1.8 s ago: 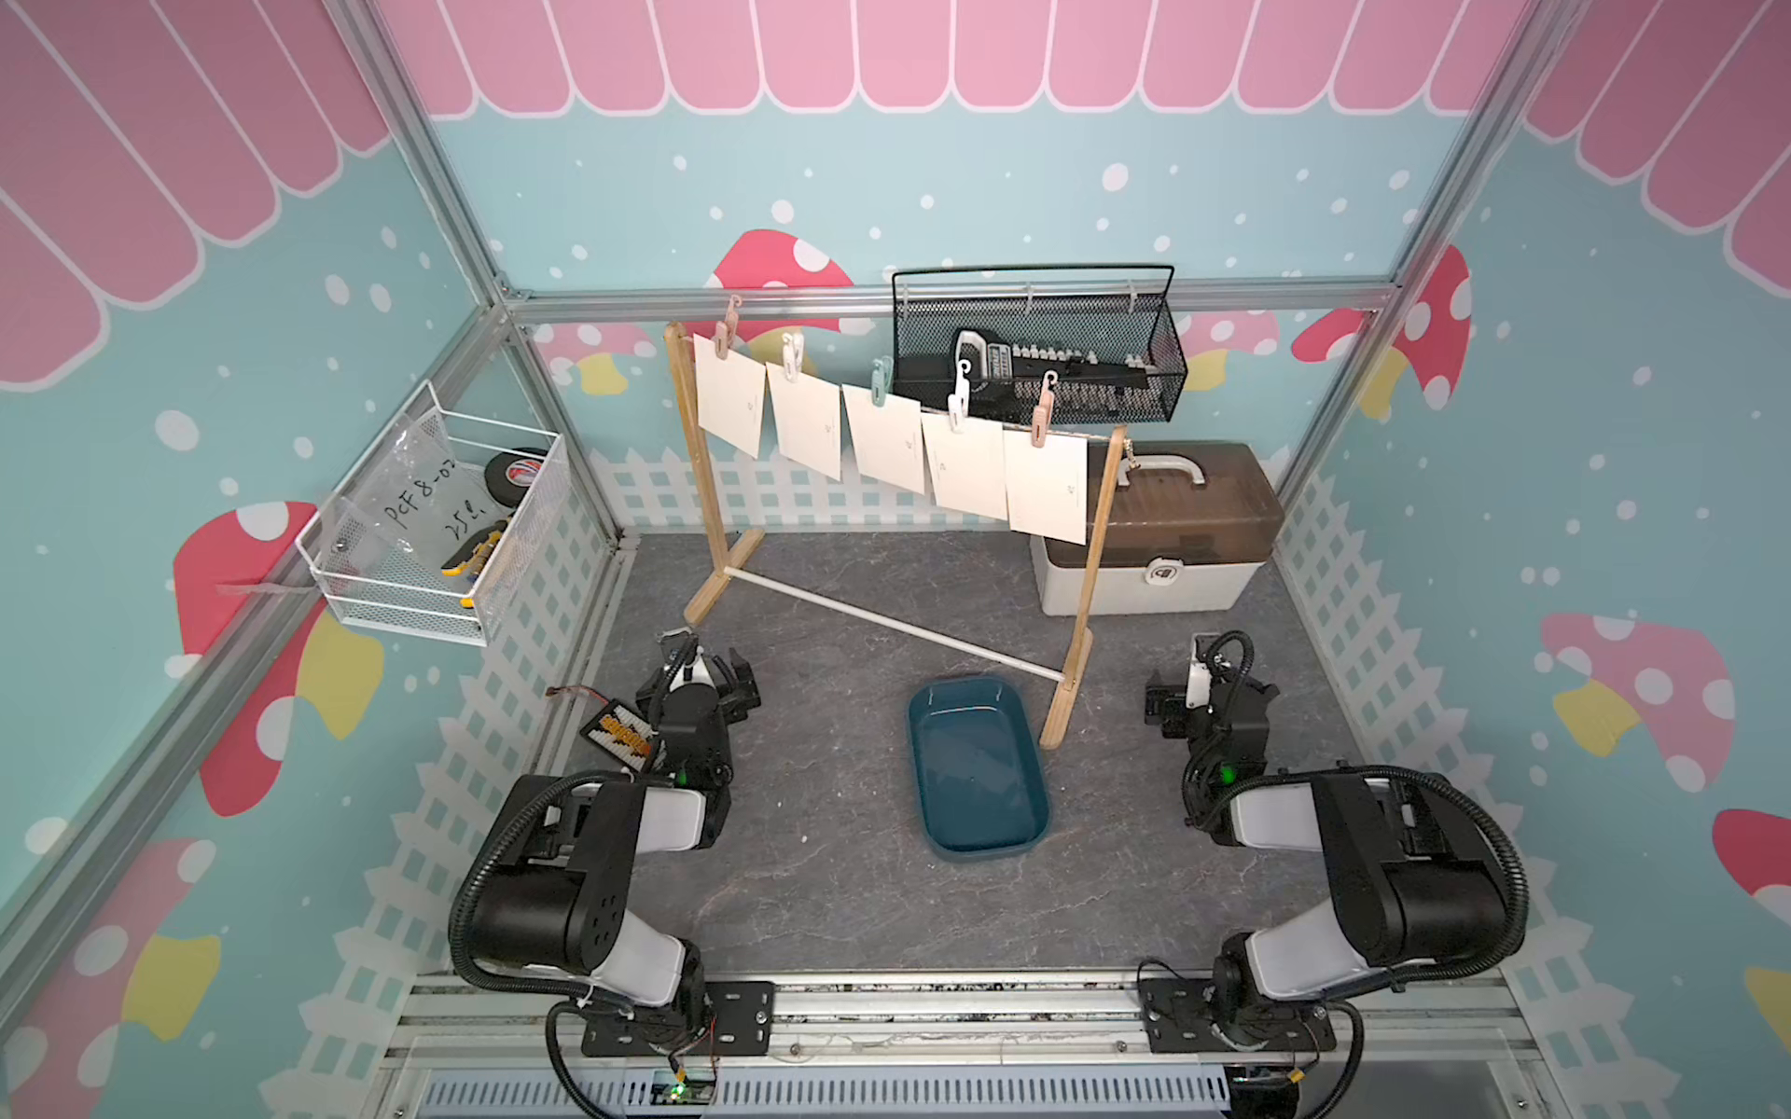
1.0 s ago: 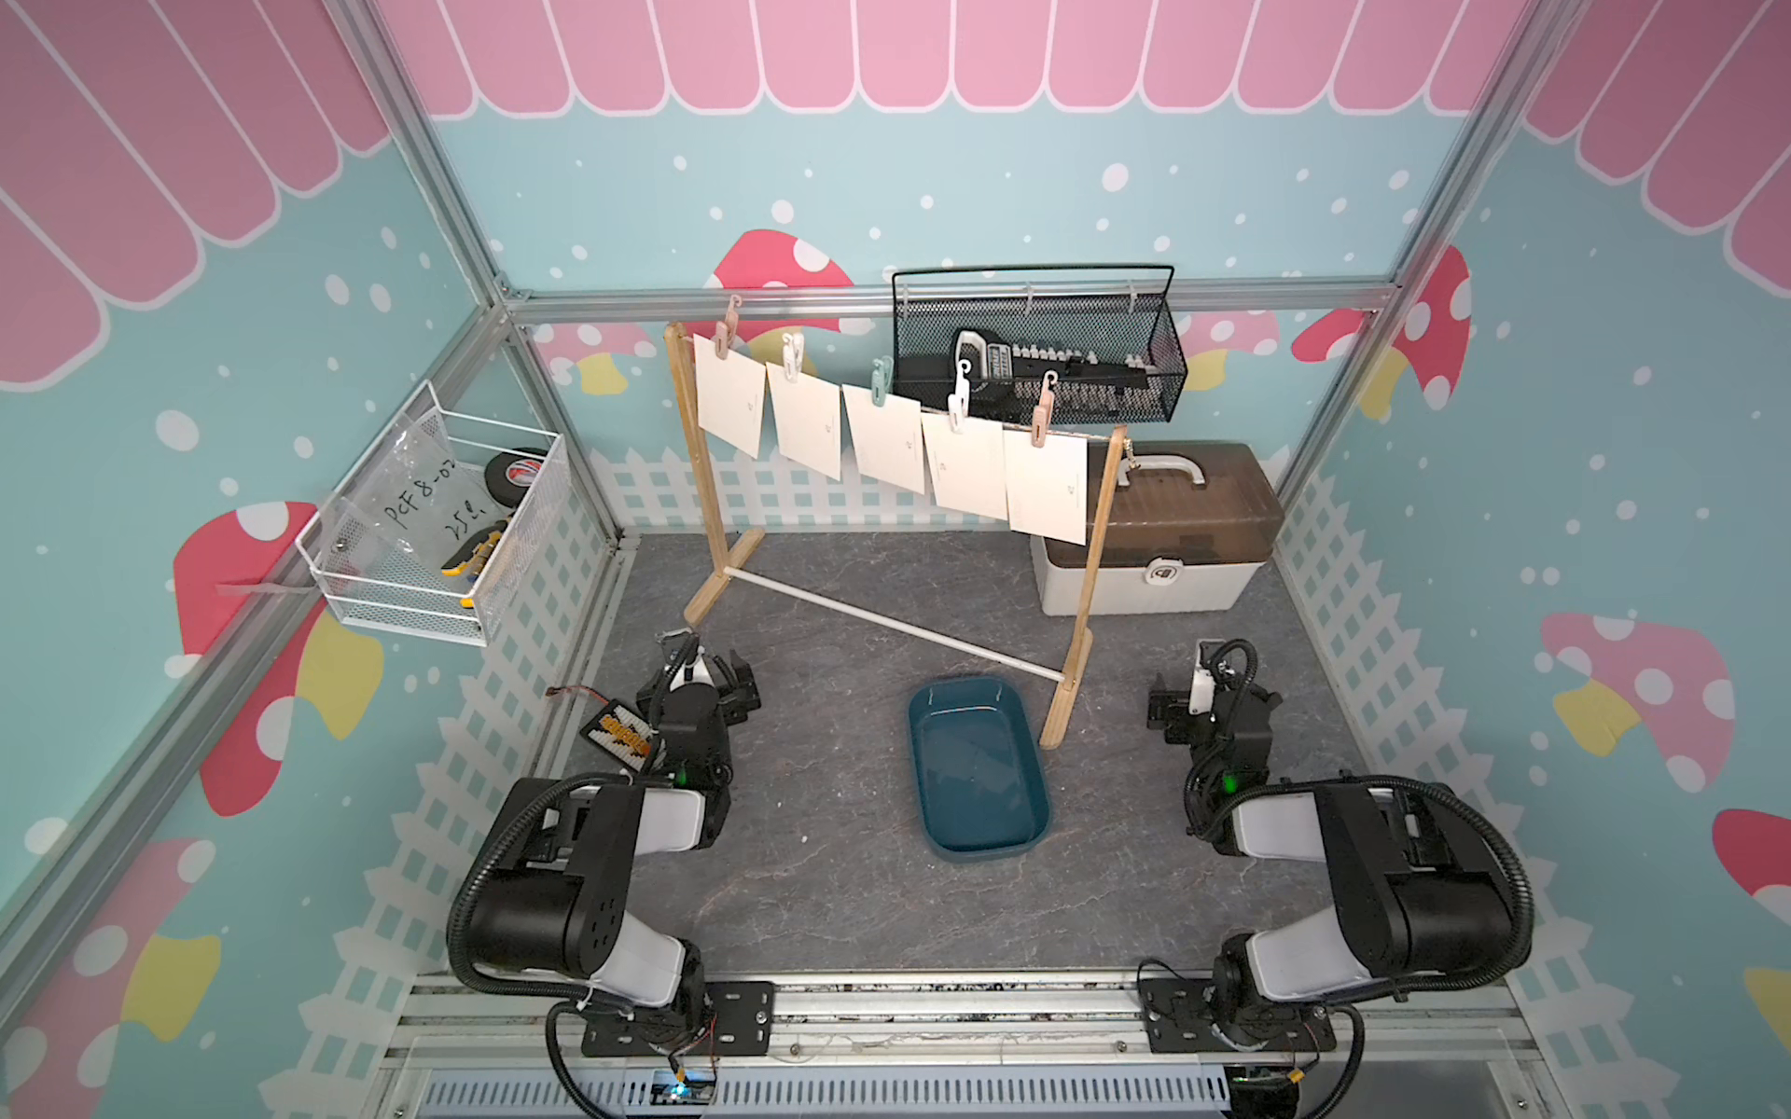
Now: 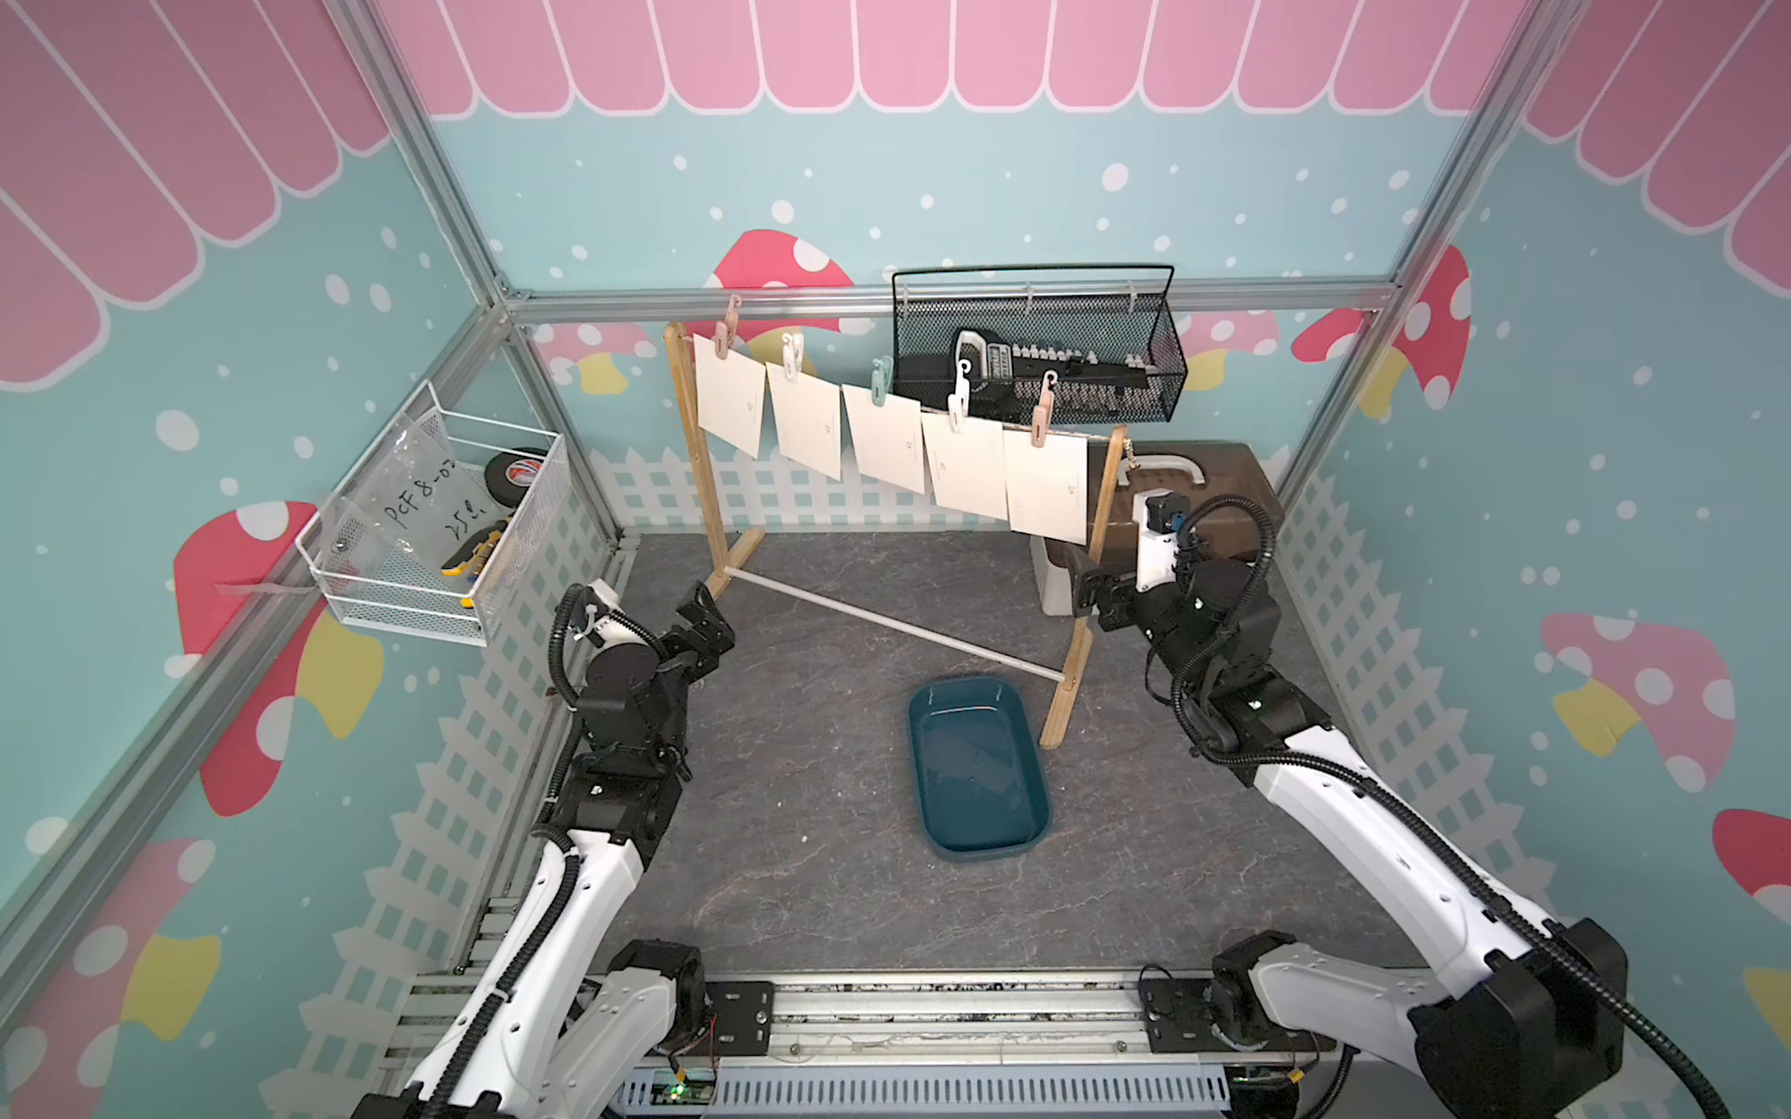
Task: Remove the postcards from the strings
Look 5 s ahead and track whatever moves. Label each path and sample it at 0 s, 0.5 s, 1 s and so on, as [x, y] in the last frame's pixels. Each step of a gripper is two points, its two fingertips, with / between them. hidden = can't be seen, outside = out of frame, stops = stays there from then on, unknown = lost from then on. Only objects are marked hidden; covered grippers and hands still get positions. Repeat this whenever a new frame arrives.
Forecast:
wooden rack with string: [895, 534] [898, 532] [905, 532] [913, 532] [915, 532] [915, 532] [915, 532] [938, 558] [941, 614] [953, 652] [965, 674]
teal plastic tray: [977, 764] [977, 764] [977, 764] [977, 764] [977, 764] [977, 764] [977, 764] [977, 764] [977, 784] [978, 810] [979, 828]
white postcard: [730, 394] [730, 394] [737, 394] [746, 394] [747, 394] [747, 394] [747, 394] [756, 430] [736, 520] [742, 567] [751, 587]
white postcard: [806, 422] [808, 420] [815, 420] [824, 420] [825, 420] [825, 420] [825, 420] [841, 451] [838, 526] [850, 568] [860, 590]
white postcard: [887, 439] [889, 439] [896, 438] [903, 437] [904, 436] [905, 435] [907, 434] [929, 463] [939, 524] [956, 563] [969, 584]
white postcard: [966, 464] [968, 462] [975, 460] [983, 459] [985, 459] [987, 459] [988, 459] [1017, 483] [1038, 530] [1059, 569] [1073, 591]
white postcard: [1047, 487] [1049, 484] [1056, 482] [1064, 479] [1066, 478] [1068, 477] [1069, 476] [1105, 496] [1129, 532] [1151, 564] [1166, 586]
pink clothespin: [728, 327] [730, 327] [736, 327] [743, 327] [744, 327] [744, 327] [744, 327] [751, 368] [733, 452] [740, 497] [751, 516]
white clothespin: [792, 355] [794, 355] [801, 354] [810, 353] [812, 352] [812, 352] [812, 352] [827, 391] [824, 465] [837, 512] [850, 533]
green clothespin: [879, 380] [883, 378] [891, 377] [899, 375] [901, 375] [903, 375] [904, 375] [926, 408] [939, 468] [959, 512] [976, 533]
white clothespin: [957, 397] [959, 395] [968, 393] [978, 392] [979, 392] [981, 390] [982, 389] [1011, 420] [1032, 466] [1056, 506] [1074, 529]
pink clothespin: [1041, 411] [1043, 409] [1052, 406] [1062, 403] [1063, 403] [1065, 401] [1066, 400] [1102, 427] [1129, 460] [1156, 498] [1175, 521]
robot's left gripper: [638, 625]/[700, 586] [647, 622]/[710, 586] [638, 626]/[700, 589] [633, 633]/[695, 595] [617, 624]/[682, 585] [624, 626]/[688, 588] [616, 628]/[682, 590] [611, 629]/[678, 591] [605, 629]/[674, 592] [590, 632]/[663, 595] [589, 631]/[663, 595]
robot's right gripper: [1069, 545]/[1144, 529] [1093, 536]/[1157, 525] [1094, 522]/[1145, 516] [1109, 521]/[1130, 518] [1136, 524]/[1151, 521] [1084, 562]/[1140, 547] [1086, 545]/[1123, 537] [1134, 548]/[1149, 546] [1167, 573]/[1178, 571] [1177, 608]/[1186, 607] [1198, 627]/[1207, 627]

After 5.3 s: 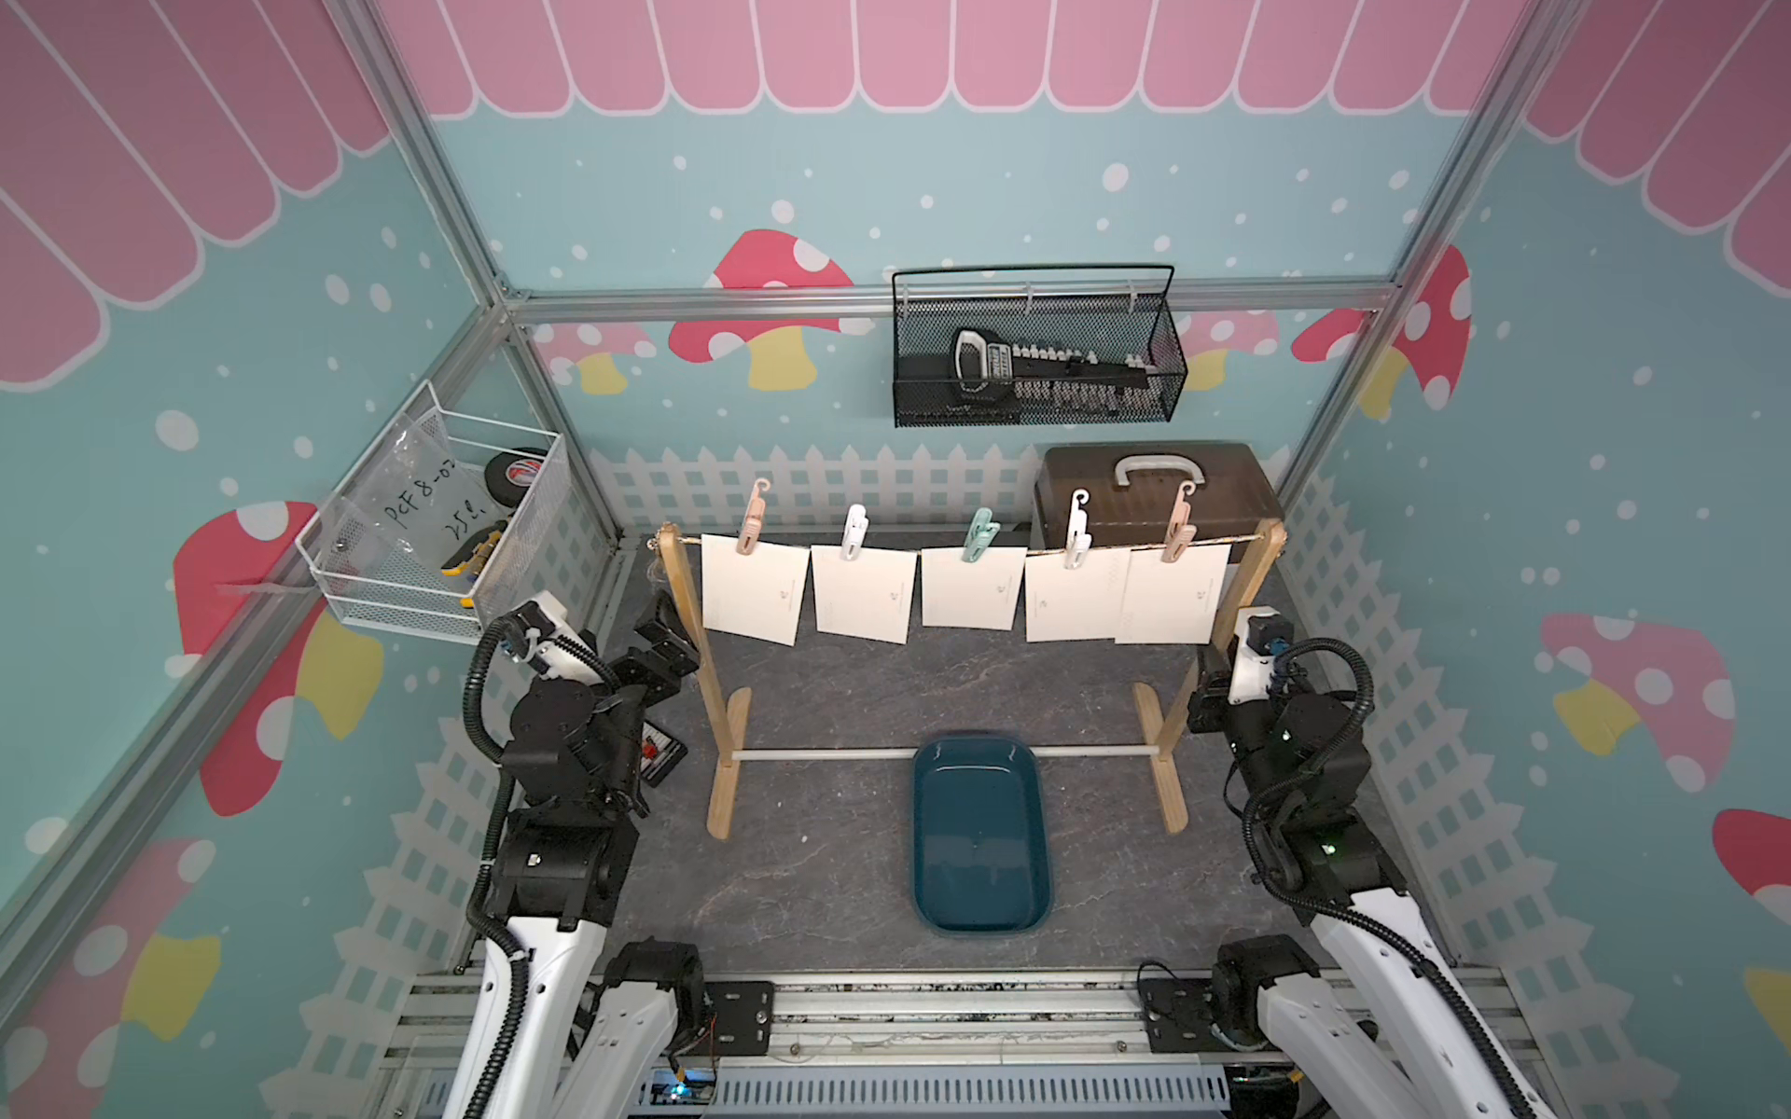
robot's left gripper: [590, 631]/[663, 594] [583, 632]/[657, 596] [588, 632]/[663, 604] [649, 635]/[712, 620] [652, 634]/[715, 622] [653, 634]/[715, 623] [651, 636]/[715, 626] [648, 638]/[712, 630] [647, 643]/[713, 636] [657, 643]/[720, 639] [692, 643]/[745, 646]
robot's right gripper: [1198, 637]/[1221, 636] [1240, 616]/[1286, 612] [1142, 483]/[1174, 450] [783, 573]/[806, 514] [708, 591]/[739, 532] [727, 563]/[767, 507] [721, 548]/[775, 485] [716, 537]/[777, 479] [696, 551]/[747, 491] [707, 565]/[741, 498] [727, 555]/[750, 492]

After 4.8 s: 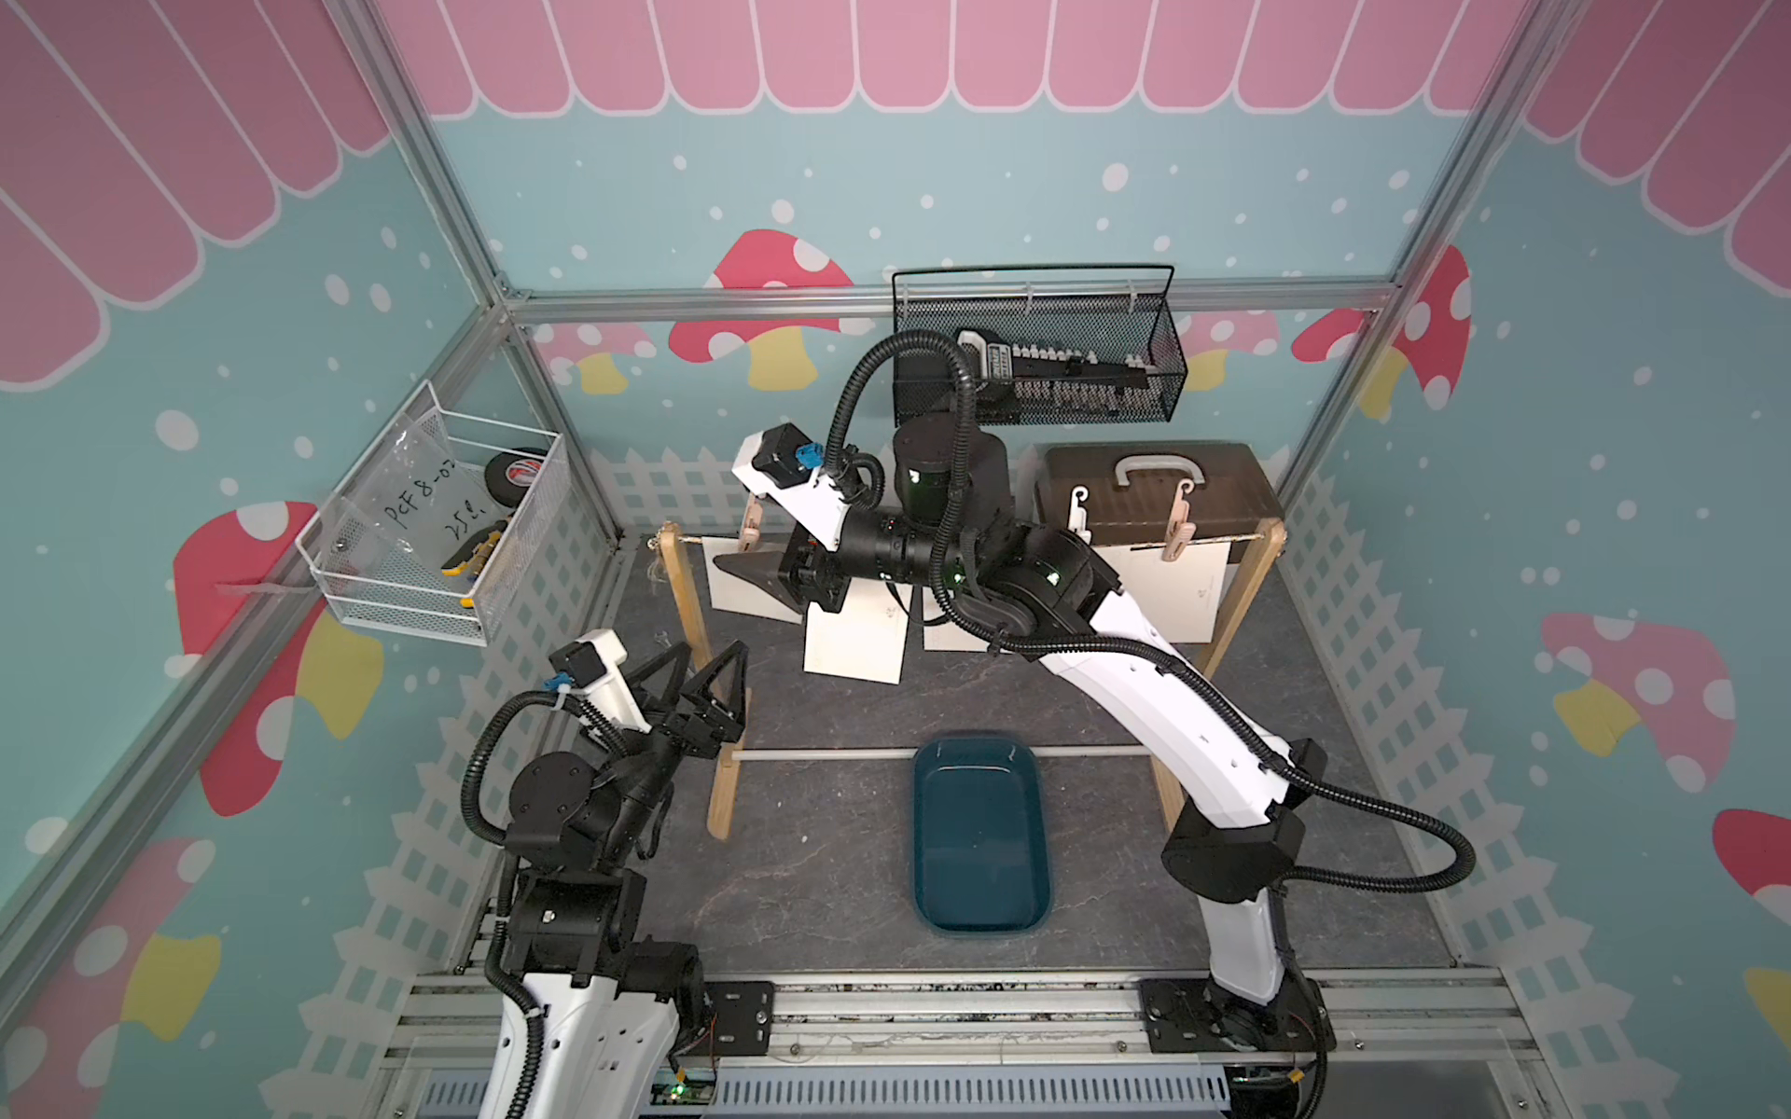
robot's left gripper: [688, 645]/[742, 645] [709, 648]/[758, 651] [729, 642]/[772, 648] [731, 639]/[773, 645] [733, 631]/[768, 638] [735, 624]/[762, 631] [740, 626]/[770, 633] [744, 617]/[773, 626] [739, 622]/[769, 637] [749, 630]/[779, 639] [756, 618]/[784, 626]
robot's right gripper: [720, 558]/[747, 493] [733, 547]/[755, 488] [734, 530]/[760, 472] [737, 509]/[764, 458] [735, 509]/[762, 458] [726, 526]/[753, 467] [726, 526]/[753, 469] [732, 513]/[758, 466] [745, 489]/[777, 446] stops

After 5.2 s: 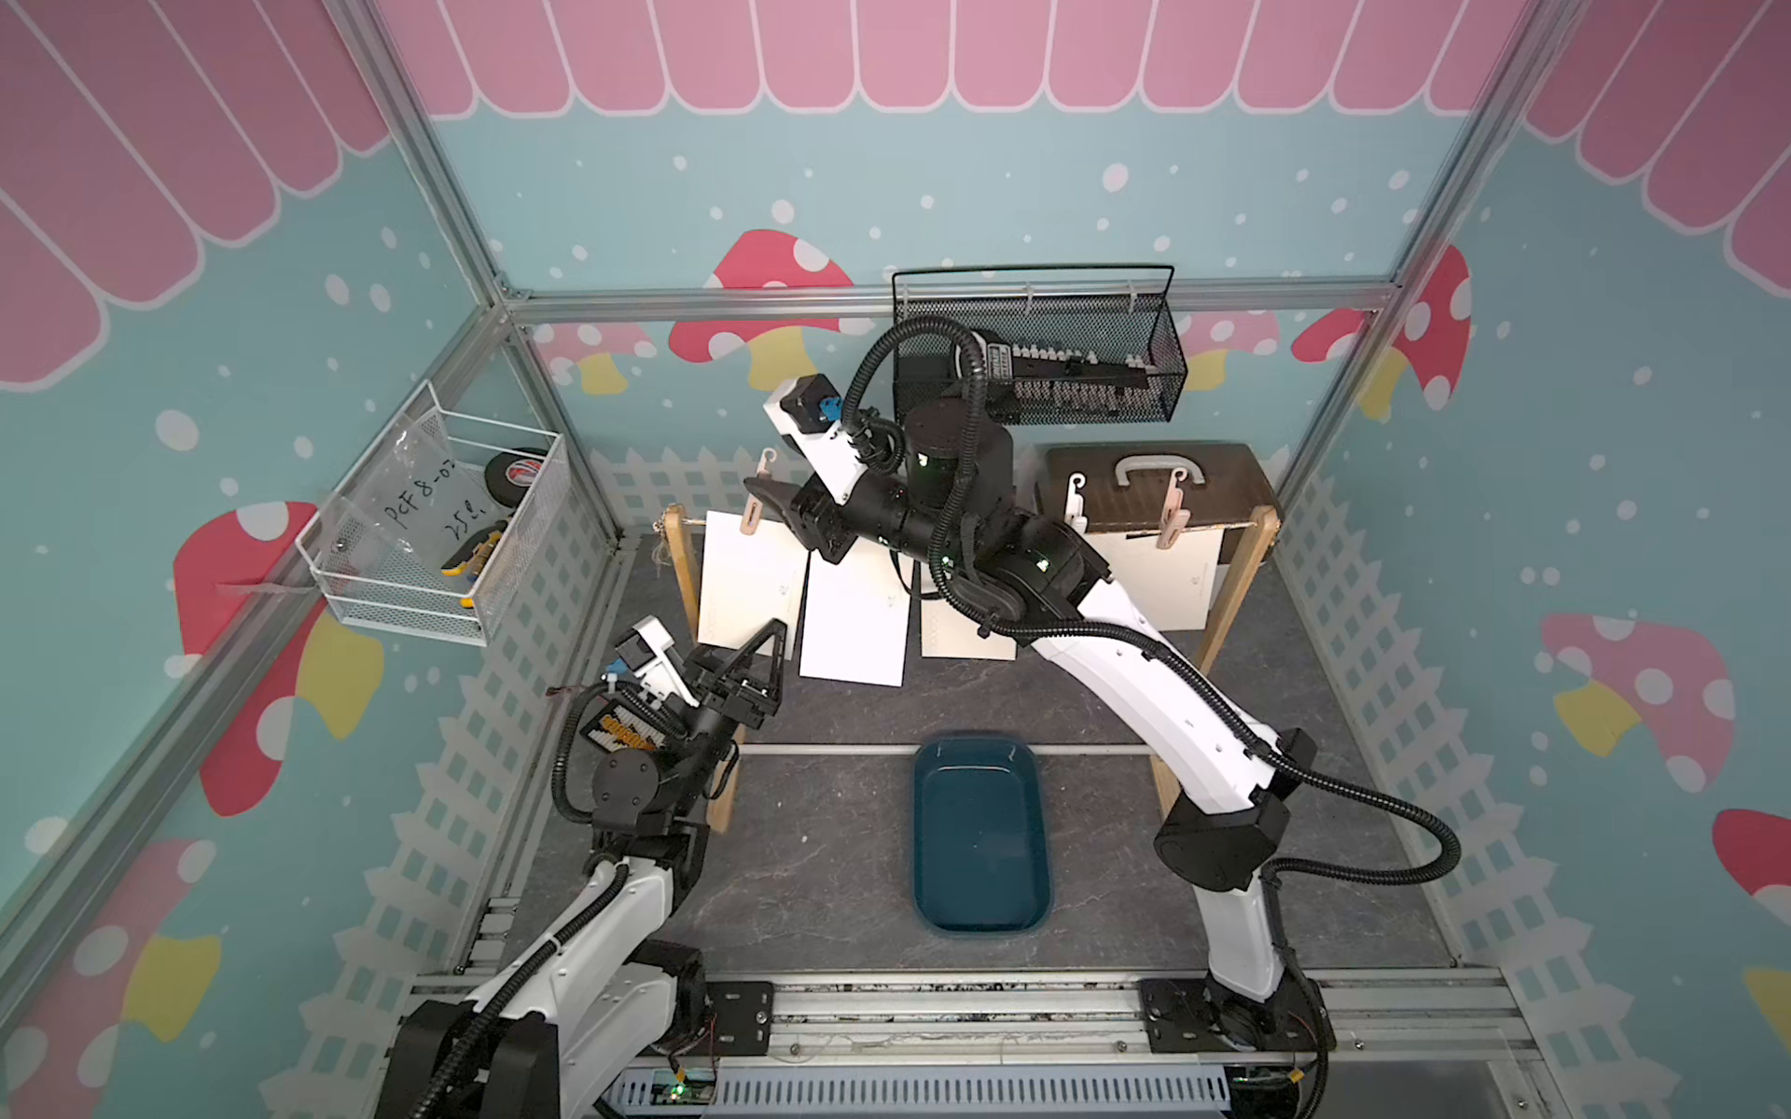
robot's right gripper: [749, 481]/[782, 441] [732, 504]/[767, 454] [735, 499]/[777, 449] [732, 498]/[777, 447] [728, 505]/[769, 459] [723, 517]/[751, 475] [724, 515]/[749, 477] [726, 512]/[746, 481] [728, 509]/[738, 491] [730, 505]/[737, 493] [742, 473]/[748, 465]

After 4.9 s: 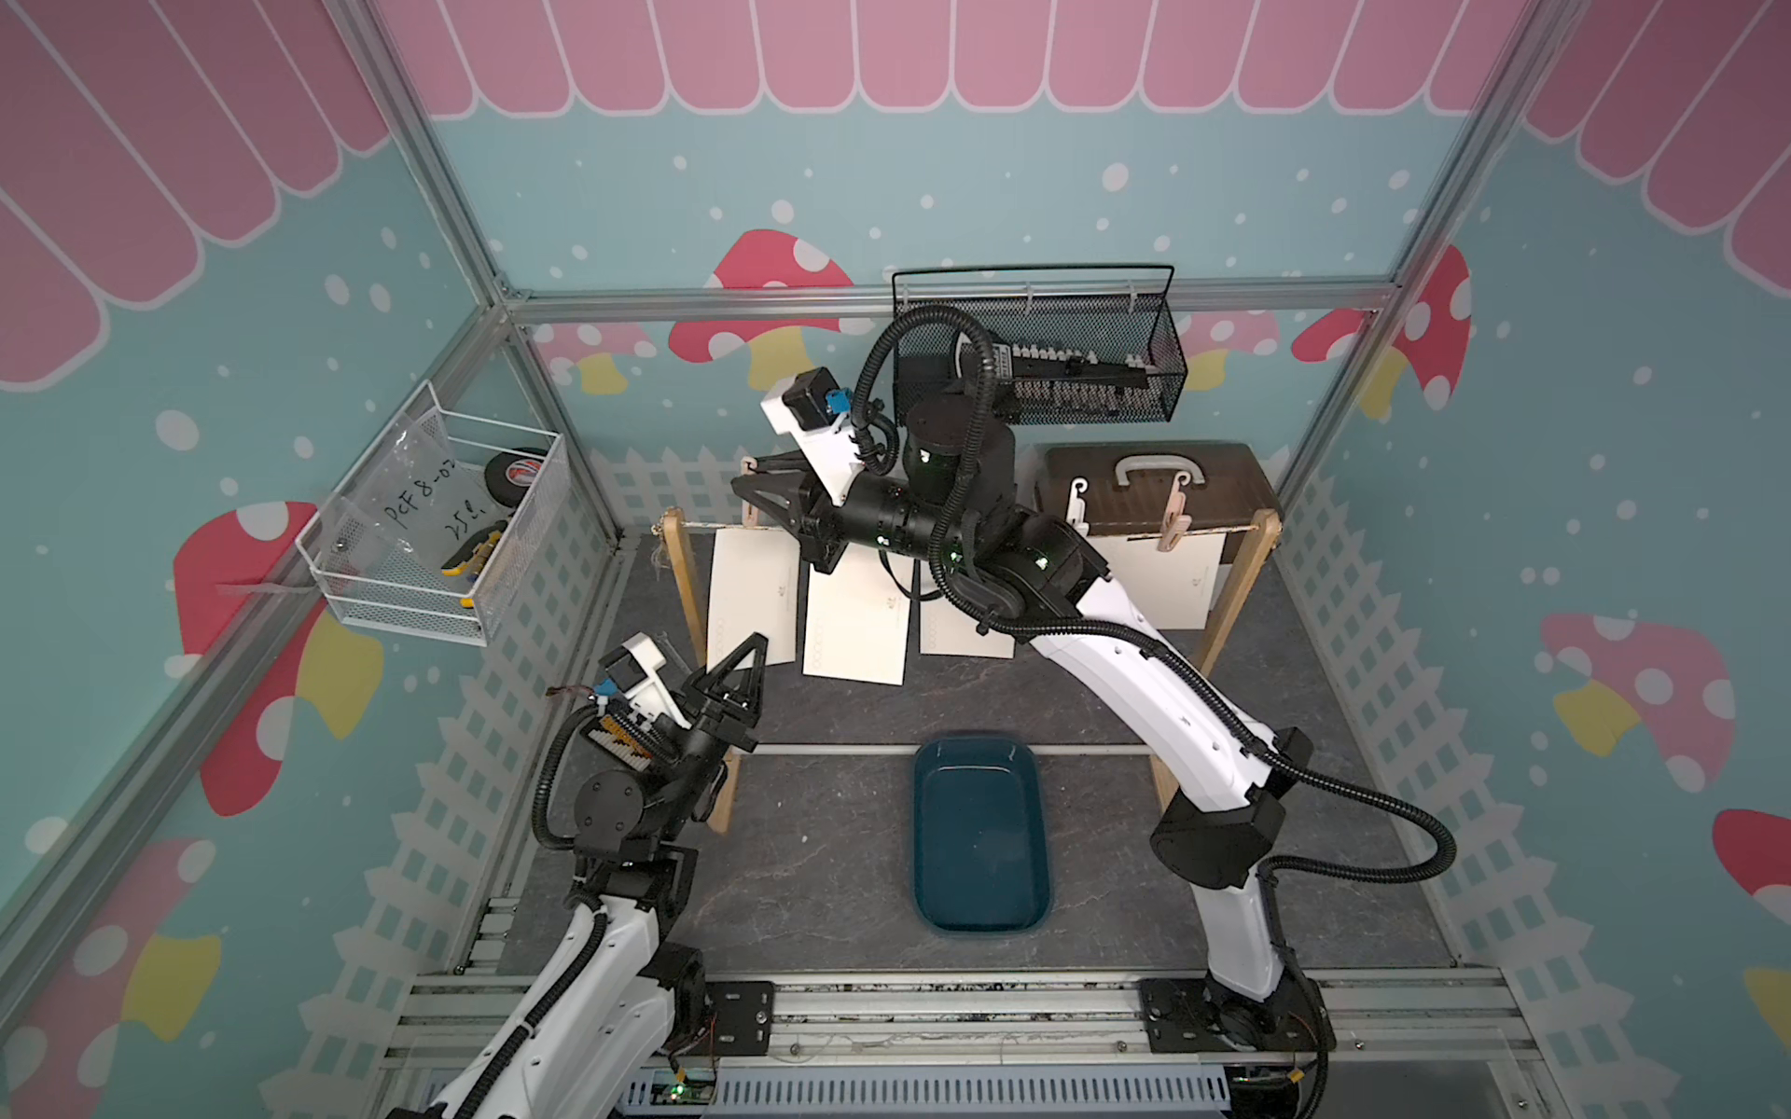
white postcard: [753, 596] [784, 657] [784, 697] [786, 764] [823, 820] [841, 831] [853, 831] stops
pink clothespin: [747, 492] [806, 456] [993, 599] [985, 778] [982, 814] stops
robot's left gripper: [760, 636]/[763, 638] [764, 651]/[766, 651] [765, 687]/[765, 687] [767, 752]/[768, 752] [811, 802]/[811, 801] [806, 823]/[824, 813] [777, 815]/[814, 797] [739, 780]/[789, 758] [743, 753]/[794, 734] [772, 674]/[824, 674] [789, 633]/[843, 649]
robot's right gripper: [737, 482]/[743, 473] [796, 444]/[803, 434] [986, 589]/[991, 578] [975, 766]/[980, 761] [973, 805]/[979, 801] [974, 810]/[981, 807] [969, 820]/[977, 817] [964, 825]/[981, 817] [955, 825]/[992, 809] [952, 740]/[988, 703] [983, 615]/[1028, 564]

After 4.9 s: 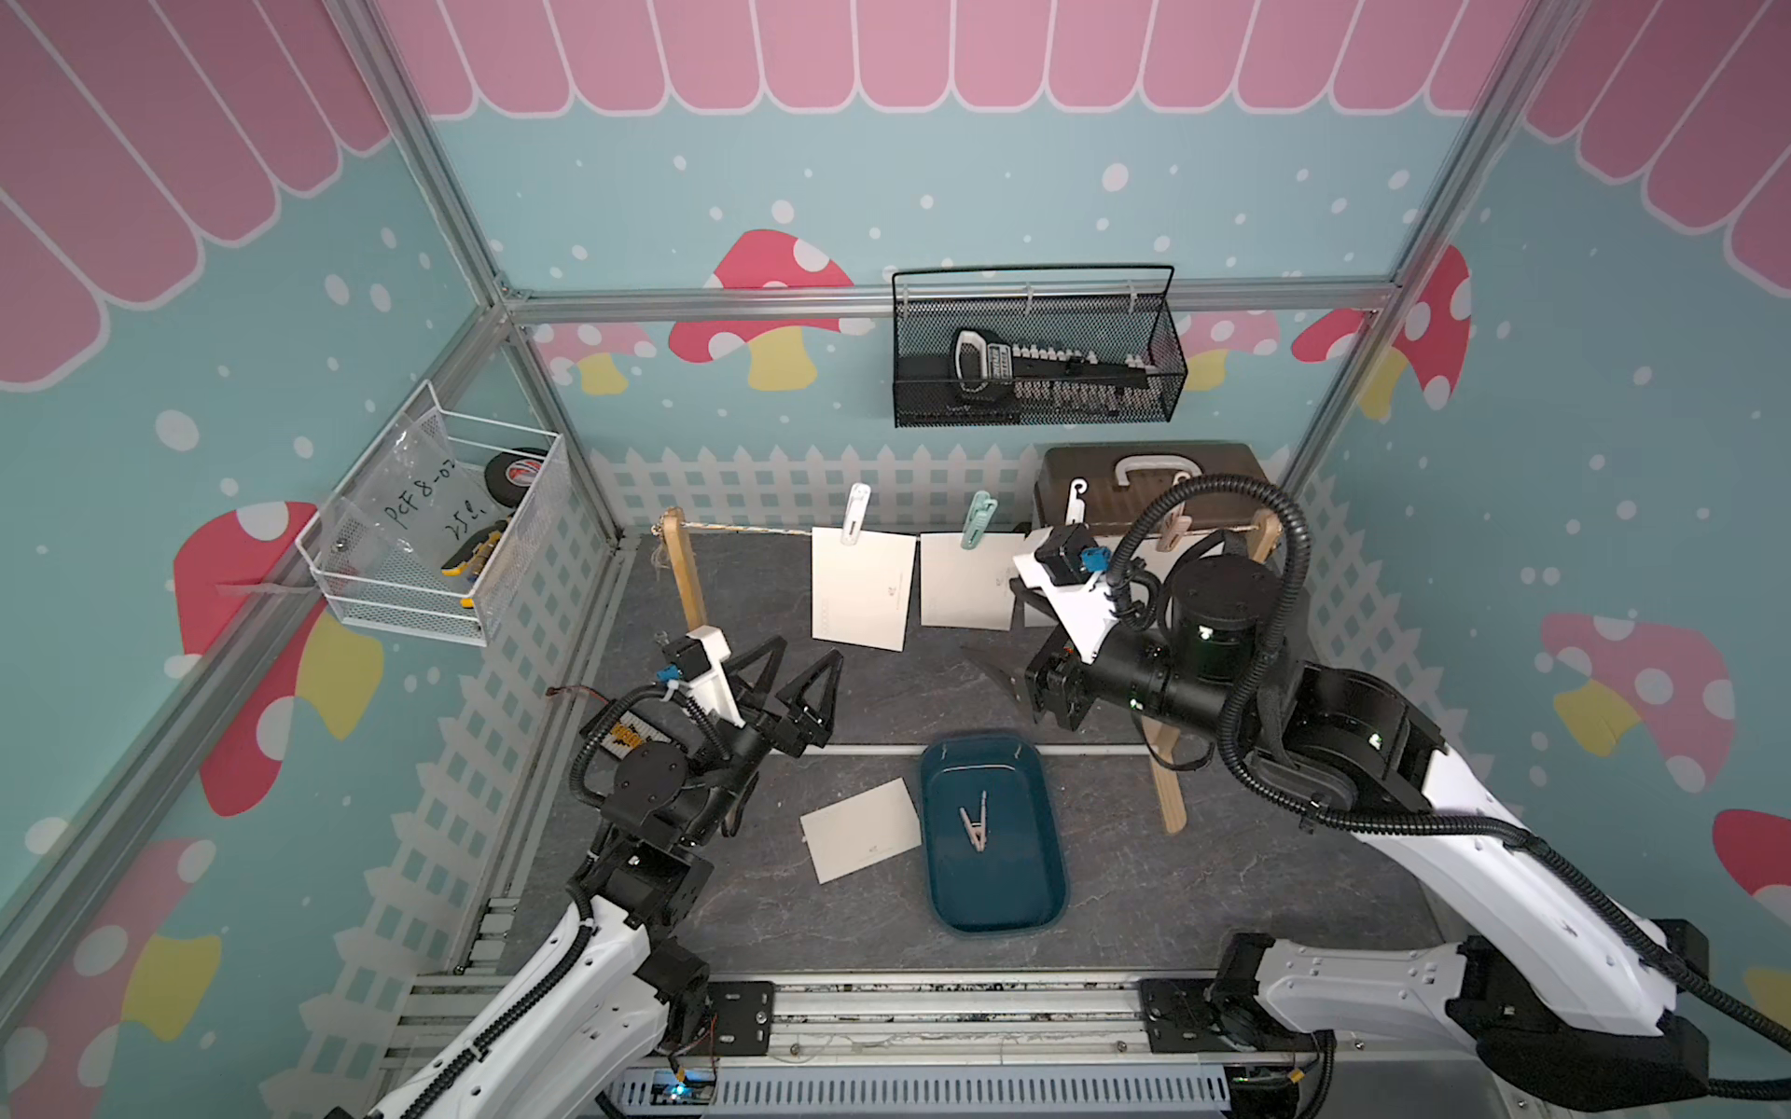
robot's left gripper: [785, 640]/[839, 655] [814, 619]/[863, 638] [818, 615]/[851, 636] [827, 619]/[848, 634] [830, 622]/[843, 631] [828, 620]/[835, 625] stops
robot's right gripper: [967, 646]/[1010, 591] [969, 600]/[1006, 543] [876, 562]/[908, 512] [852, 522]/[894, 475] [834, 520]/[876, 478] [828, 517]/[870, 475] [826, 512]/[871, 470] [816, 509]/[864, 467] [807, 513]/[850, 471] [798, 528]/[830, 484] [810, 521]/[834, 484]

